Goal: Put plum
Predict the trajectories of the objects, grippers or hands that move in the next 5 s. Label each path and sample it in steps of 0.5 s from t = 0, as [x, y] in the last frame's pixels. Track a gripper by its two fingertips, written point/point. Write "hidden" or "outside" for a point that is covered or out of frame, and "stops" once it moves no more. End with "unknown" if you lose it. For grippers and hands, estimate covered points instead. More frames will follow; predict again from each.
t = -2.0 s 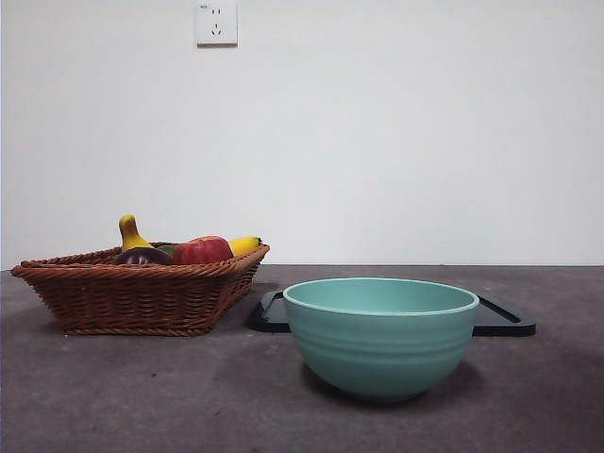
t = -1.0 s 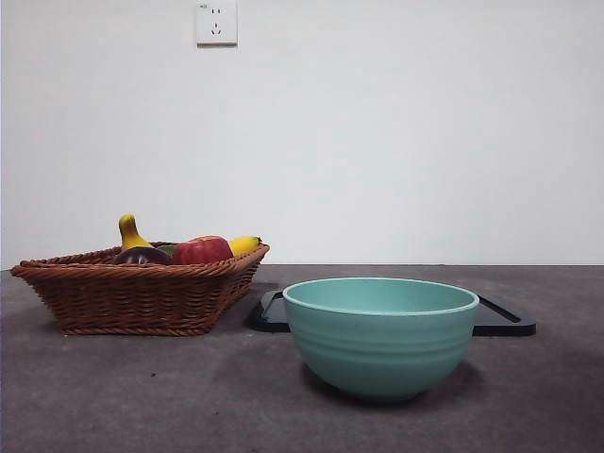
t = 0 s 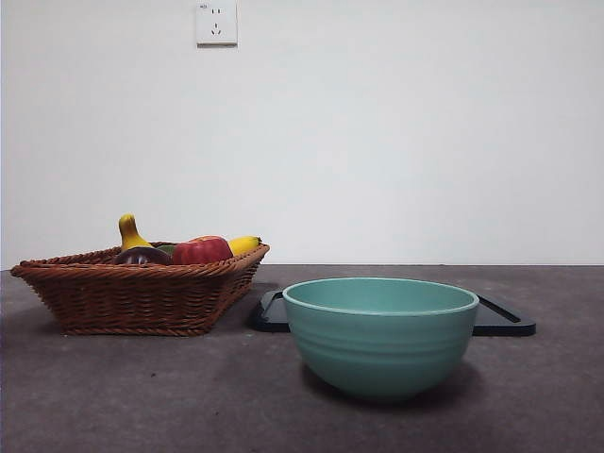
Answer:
dark purple plum: [142, 273] [142, 273] [142, 273] [142, 273] [142, 273] [142, 273] [142, 271] [165, 253] [287, 207] [369, 270] [379, 319]
left gripper: outside outside outside outside [78, 131]/[139, 108] [115, 229]/[174, 221] [114, 272]/[171, 270] [139, 253]/[192, 251] [256, 209]/[314, 190] [336, 268]/[398, 260] [341, 301]/[407, 305]

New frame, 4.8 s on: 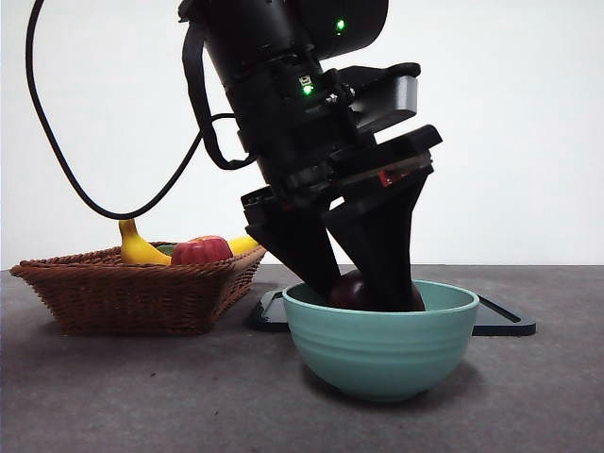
dark purple plum: [377, 316] [382, 325] [382, 325] [382, 325] [382, 325] [382, 325] [382, 324] [372, 290] [365, 243] [377, 275] [377, 278]
teal bowl: [380, 338] [380, 338] [380, 338] [380, 338] [380, 338] [380, 338] [381, 337] [375, 301] [367, 250] [377, 283] [377, 286]
left gripper: [342, 313]/[404, 318] [337, 274]/[408, 278] [186, 26]/[243, 11] outside outside outside outside outside outside outside outside
right gripper: outside outside outside outside outside [474, 190]/[528, 227] [420, 286]/[460, 295] [422, 282]/[440, 283] [410, 237]/[422, 239] [413, 269]/[434, 275] [425, 160]/[458, 170]

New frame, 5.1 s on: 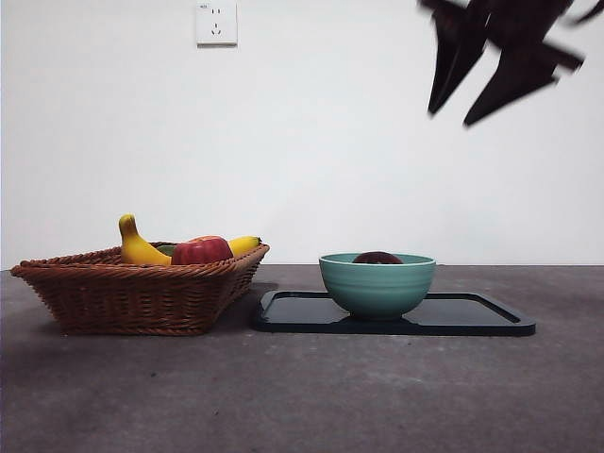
dark purple plum: [377, 278] [377, 278] [377, 278] [377, 278] [377, 278] [377, 278] [377, 278] [377, 278] [379, 278] [379, 245] [360, 138]
left gripper: outside outside outside [60, 56]/[113, 0] [182, 84]/[236, 36] [316, 169]/[370, 143] [348, 229]/[402, 217] [352, 257]/[406, 254] [358, 270]/[405, 268] [359, 240]/[403, 236] [338, 131]/[383, 122]
right gripper: [431, 114]/[466, 126] [515, 76]/[550, 104] [556, 57]/[590, 92] [558, 56]/[592, 92] [559, 56]/[593, 92] [566, 63]/[600, 96] [580, 72]/[602, 102] stops

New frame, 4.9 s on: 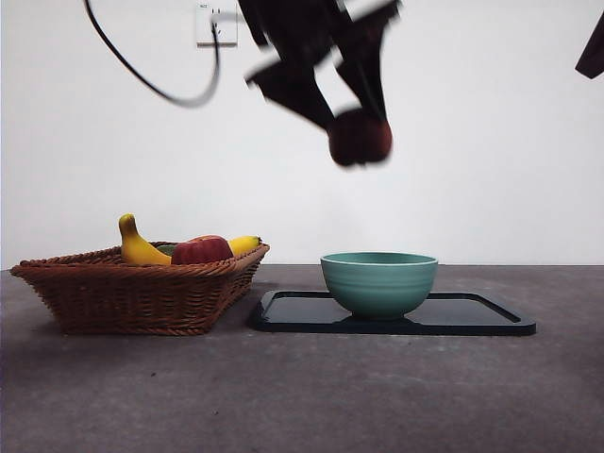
dark purple plum: [360, 138] hidden [110, 164] [131, 266] [133, 274] stops
teal bowl: [379, 285] [379, 285] [379, 285] [379, 285] [379, 285] [379, 285] [379, 285] [379, 285] [379, 285] [379, 285] [381, 264]
left gripper: [338, 131]/[383, 122] outside [86, 153]/[139, 150] [114, 260]/[161, 263] [106, 272]/[168, 274] [87, 142]/[146, 103] [47, 84]/[104, 14] [28, 81]/[83, 0] [28, 81]/[83, 0] [28, 81]/[83, 0] [27, 82]/[78, 0]
right gripper: [582, 74]/[602, 104] [582, 74]/[602, 104] [582, 74]/[602, 104] [582, 74]/[602, 104] [582, 74]/[602, 104] [578, 71]/[602, 102] [573, 68]/[602, 101] [521, 64]/[568, 96] [449, 134]/[497, 151] [412, 241]/[455, 251] [422, 252]/[435, 256]

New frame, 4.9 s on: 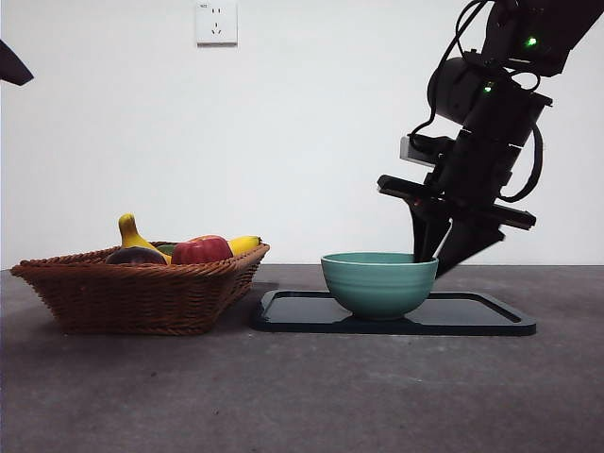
teal bowl: [379, 285] [388, 183] [428, 147] [397, 286] [388, 332] stops
left gripper: [28, 81]/[83, 0] [24, 84]/[59, 0] [24, 84]/[59, 0] [24, 84]/[59, 0] [24, 84]/[59, 0] [24, 84]/[59, 0] [24, 84]/[59, 0] [29, 70]/[54, 15] [38, 49]/[47, 38] [38, 49]/[47, 38] outside
right gripper: [419, 274]/[433, 277] [433, 171]/[444, 174] [487, 116]/[509, 121] [450, 258]/[468, 259] [423, 306]/[466, 310] [440, 163]/[491, 186] [506, 53]/[551, 99] [559, 11]/[587, 51] [567, 26]/[576, 36] stops

